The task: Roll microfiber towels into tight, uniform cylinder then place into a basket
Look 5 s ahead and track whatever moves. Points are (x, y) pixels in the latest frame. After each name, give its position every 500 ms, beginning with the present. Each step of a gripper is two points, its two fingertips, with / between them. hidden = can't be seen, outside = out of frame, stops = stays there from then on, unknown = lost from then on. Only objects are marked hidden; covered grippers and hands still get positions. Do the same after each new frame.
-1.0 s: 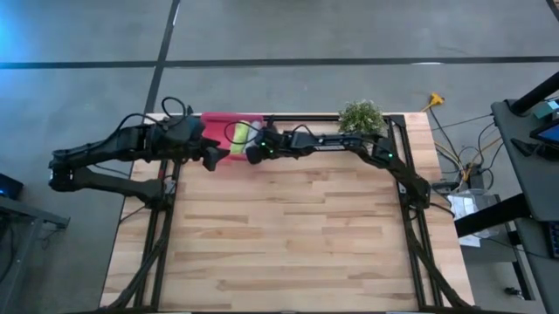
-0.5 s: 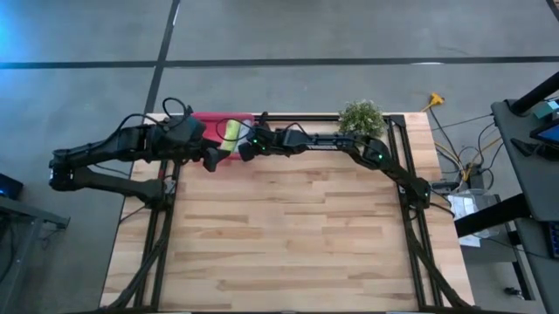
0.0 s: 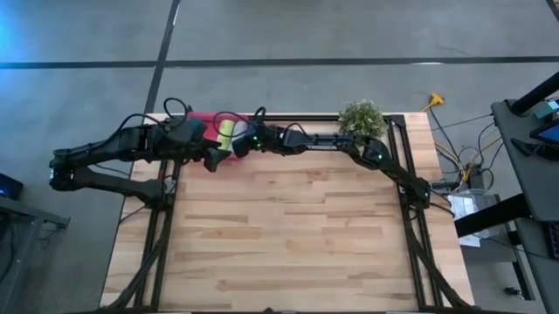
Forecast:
robot's left gripper: (221, 145)/(231, 152) (221, 145)/(230, 152) (222, 143)/(231, 150) (205, 143)/(214, 151) (195, 143)/(196, 144) (193, 160)/(193, 160) (197, 170)/(197, 170) (216, 171)/(216, 171) (225, 182)/(225, 182) (227, 185)/(227, 185) (228, 186)/(228, 186)
robot's right gripper: (243, 137)/(243, 137) (241, 157)/(241, 157) (238, 159)/(238, 159) (241, 163)/(241, 163) (258, 172)/(258, 172) (290, 183)/(290, 183) (324, 177)/(324, 177) (332, 178)/(332, 178) (330, 171)/(330, 171) (326, 172)/(326, 172) (327, 158)/(327, 158)

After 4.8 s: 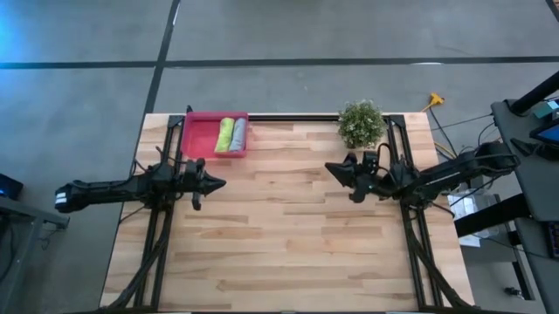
robot's right gripper: (325, 165)/(325, 165) (337, 166)/(337, 166) (351, 183)/(351, 183) (354, 174)/(354, 174) stops

